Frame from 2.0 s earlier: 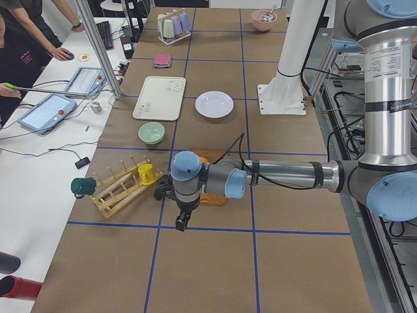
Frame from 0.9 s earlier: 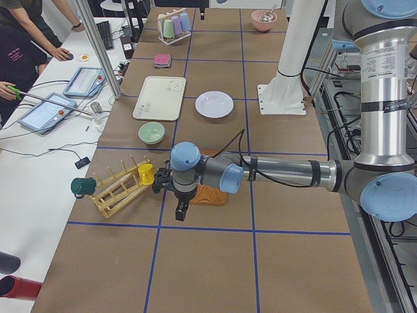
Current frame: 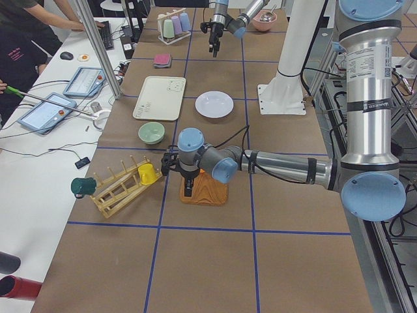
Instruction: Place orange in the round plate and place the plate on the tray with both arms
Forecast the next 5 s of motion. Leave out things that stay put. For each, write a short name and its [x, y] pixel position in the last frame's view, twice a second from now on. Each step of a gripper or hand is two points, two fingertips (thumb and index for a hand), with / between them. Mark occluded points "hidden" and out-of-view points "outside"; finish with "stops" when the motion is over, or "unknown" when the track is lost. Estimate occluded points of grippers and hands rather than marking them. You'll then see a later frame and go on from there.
orange: [201, 164] [201, 164] [201, 164] [201, 164] [201, 164] [200, 149] [200, 128] [204, 112] [214, 106] stops
left gripper: [188, 196]/[190, 190] [192, 187]/[194, 181] [196, 178]/[198, 172] [200, 171]/[201, 164] [200, 170]/[201, 163] [200, 154]/[202, 148] [201, 133]/[202, 126] [206, 117]/[206, 111] [216, 110]/[216, 104] [215, 110]/[215, 104] [213, 109]/[213, 103]
right gripper: [214, 57]/[215, 53] [217, 61]/[218, 58] [219, 66]/[220, 62] [221, 69]/[222, 65] [221, 70]/[223, 66] [218, 73]/[219, 69] [213, 77]/[215, 73] [211, 83]/[212, 79] [212, 91]/[213, 88] stops
hand (person at computer) on the left: [98, 25]/[104, 26] [88, 35]/[93, 37] [78, 44]/[81, 48] [69, 52]/[72, 57] [69, 52]/[72, 57] [64, 51]/[66, 56] [58, 49]/[58, 54] [52, 36]/[52, 42] [46, 8]/[51, 17] outside outside
hand (person at computer) on the right: [96, 22]/[104, 24] [89, 24]/[92, 26] [82, 27]/[81, 29] [76, 29]/[72, 31] [76, 29]/[72, 31] [76, 29]/[72, 31] [76, 29]/[72, 31] [70, 34]/[66, 37] [58, 47]/[54, 51] stops

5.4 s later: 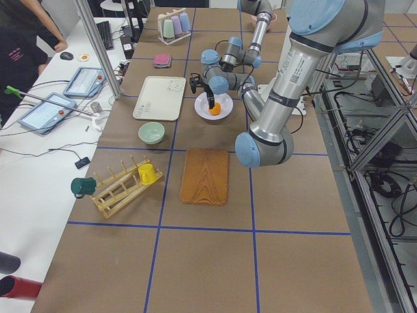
orange: [214, 109] [202, 103] [189, 97] [177, 93] [170, 94] [162, 95] [157, 95] [158, 95] stops
white round plate: [214, 105] [203, 100] [193, 94] [183, 90] [175, 91] [167, 91] [161, 91] stops
left gripper: [212, 109]/[212, 103] [203, 113]/[204, 108] [195, 118]/[196, 113] [187, 123]/[189, 117] [186, 126]/[188, 121] [185, 130]/[187, 125] [184, 133]/[186, 127] [184, 134]/[185, 128] [181, 149]/[183, 143] [175, 176]/[180, 170] [170, 214]/[175, 208]
right gripper: [214, 95]/[214, 91] [206, 88]/[206, 85] [198, 82]/[198, 79] [191, 77]/[190, 74] [186, 79]/[185, 76] [180, 81]/[179, 78] [178, 80]/[177, 76] [183, 71]/[183, 67] [184, 53]/[184, 49] [182, 33]/[183, 29] outside
hand (person with reacher stick) on the left: outside outside outside outside outside outside [6, 79]/[3, 84] [5, 79]/[3, 84] [9, 83]/[10, 89] [16, 89]/[22, 97] [16, 89]/[22, 97]

